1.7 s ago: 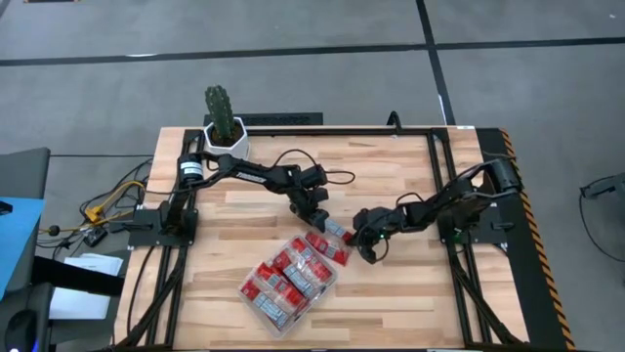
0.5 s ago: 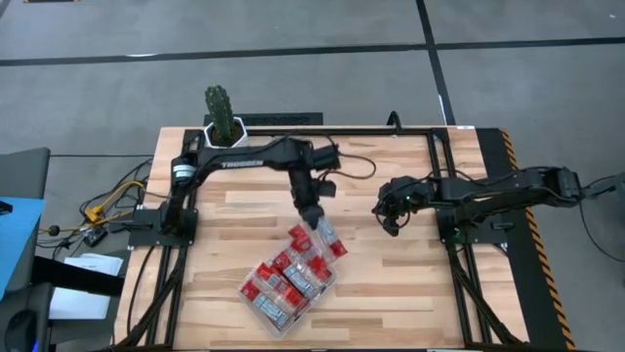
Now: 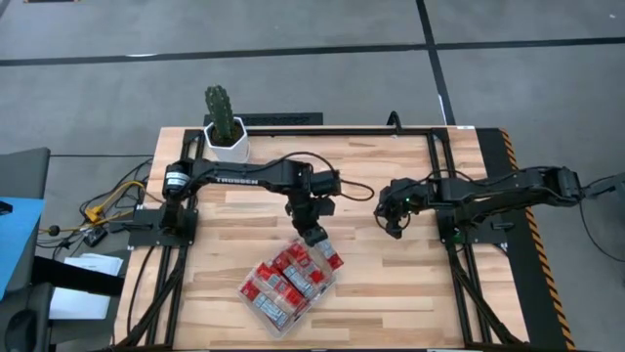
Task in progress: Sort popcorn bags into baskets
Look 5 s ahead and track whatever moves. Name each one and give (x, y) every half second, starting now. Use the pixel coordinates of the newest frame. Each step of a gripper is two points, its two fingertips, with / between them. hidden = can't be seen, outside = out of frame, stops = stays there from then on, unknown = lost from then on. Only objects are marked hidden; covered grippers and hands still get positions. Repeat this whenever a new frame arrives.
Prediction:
red and blue popcorn bag: (315, 257) (311, 259) (307, 261) (304, 267) (303, 270) (305, 272) stops
robot's left gripper: (314, 244)/(314, 244) (307, 244)/(307, 244) (302, 247)/(302, 248) (298, 252)/(298, 252) (297, 253)/(298, 254) (302, 251)/(304, 254) (298, 248)/(305, 256) (271, 240)/(280, 249) (249, 251)/(252, 254) (258, 264)/(258, 264) (275, 261)/(276, 261)

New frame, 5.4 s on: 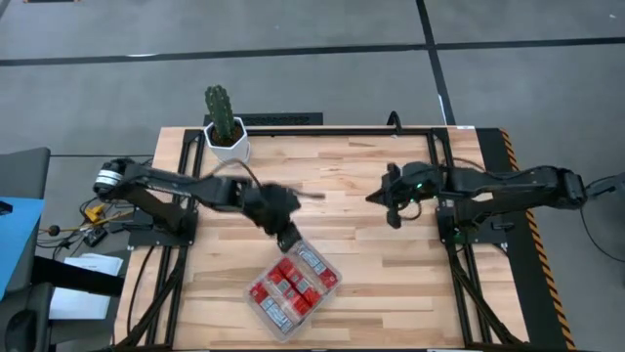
robot's left gripper: (302, 238)/(302, 238) (280, 193)/(280, 193) (250, 207)/(250, 207) (239, 216)/(239, 216) (248, 218)/(248, 218) (239, 220)/(239, 220) (243, 210)/(243, 210) (243, 194)/(243, 194) stops
robot's right gripper: (366, 201)/(366, 200) (398, 170)/(398, 168) (446, 170)/(446, 168) (398, 195)/(397, 193) (391, 199)/(390, 197) stops

